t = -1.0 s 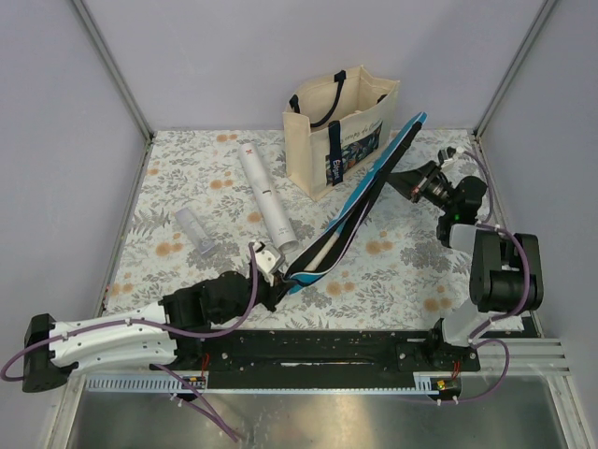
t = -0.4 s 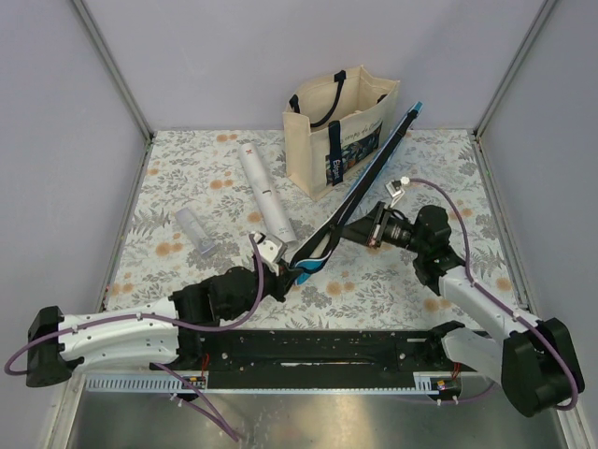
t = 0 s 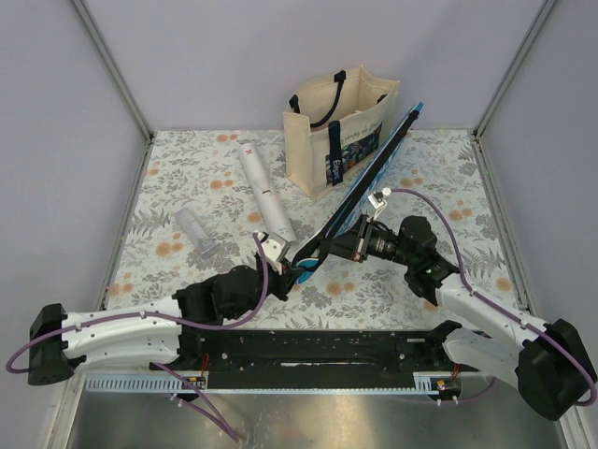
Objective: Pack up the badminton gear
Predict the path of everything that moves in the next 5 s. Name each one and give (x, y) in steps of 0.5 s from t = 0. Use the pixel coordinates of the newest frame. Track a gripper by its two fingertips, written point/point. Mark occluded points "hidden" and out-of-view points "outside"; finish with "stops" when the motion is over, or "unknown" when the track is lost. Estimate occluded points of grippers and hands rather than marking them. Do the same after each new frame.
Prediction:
blue racket bag: (362, 190) (360, 185) (360, 195) (365, 199) (366, 202) (367, 205) (368, 207) (369, 208) (373, 207) (379, 203) (384, 201)
robot's left gripper: (301, 265)/(302, 266) (292, 259)/(309, 274) (273, 263)/(290, 289) (277, 267)/(294, 293) (277, 264)/(291, 283) (263, 251)/(281, 274) (263, 251)/(280, 276) (268, 250)/(282, 274) (284, 266)/(285, 267) (290, 262)/(291, 264) (292, 262)/(293, 263)
robot's right gripper: (320, 247)/(320, 247) (304, 266)/(304, 266) (308, 254)/(308, 254) (310, 250)/(310, 250) (314, 250)/(314, 250) (318, 254)/(318, 254) (320, 259)/(320, 259) (321, 261)/(321, 261) (317, 263)/(317, 263) (306, 274)/(306, 274) (300, 274)/(300, 274)

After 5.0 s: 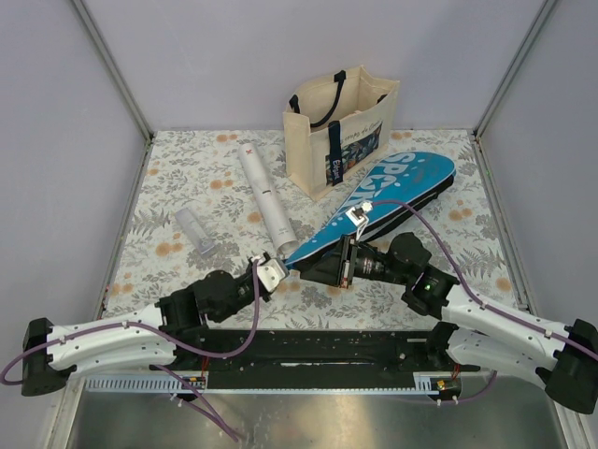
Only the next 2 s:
blue racket bag: (384, 201) (390, 203) (395, 207) (397, 209) (399, 211)
robot's left gripper: (292, 262)/(293, 264) (297, 268)/(298, 269) (307, 277)/(310, 281) (291, 249)/(317, 275) (225, 211)/(261, 222)
robot's right gripper: (301, 273)/(301, 273) (319, 278)/(328, 272) (347, 259)/(365, 251) (358, 247)/(387, 248) (380, 227)/(413, 229)

